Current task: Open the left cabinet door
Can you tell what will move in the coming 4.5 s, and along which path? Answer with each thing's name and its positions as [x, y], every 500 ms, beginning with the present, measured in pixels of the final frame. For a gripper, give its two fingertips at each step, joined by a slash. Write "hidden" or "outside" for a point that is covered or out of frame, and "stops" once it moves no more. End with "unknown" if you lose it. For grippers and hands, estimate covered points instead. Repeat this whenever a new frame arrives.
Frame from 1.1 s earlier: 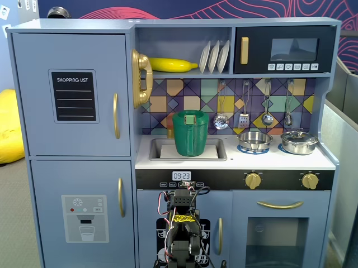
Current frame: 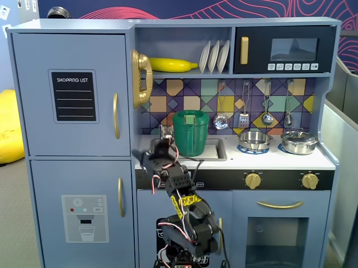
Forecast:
blue cabinet door with shopping list: [73, 94] [73, 94] [73, 95] [69, 98] [67, 100] [65, 101] [62, 102] [50, 106] [46, 107] [46, 107]
gripper: [148, 154]/[140, 154] [131, 124]/[121, 126] [118, 119]/[107, 123] [96, 122]/[87, 127] [115, 129]/[107, 132] [134, 128]/[132, 128] [106, 138]/[105, 138] [81, 152]/[81, 152] [141, 165]/[141, 165] [178, 213]/[178, 213]

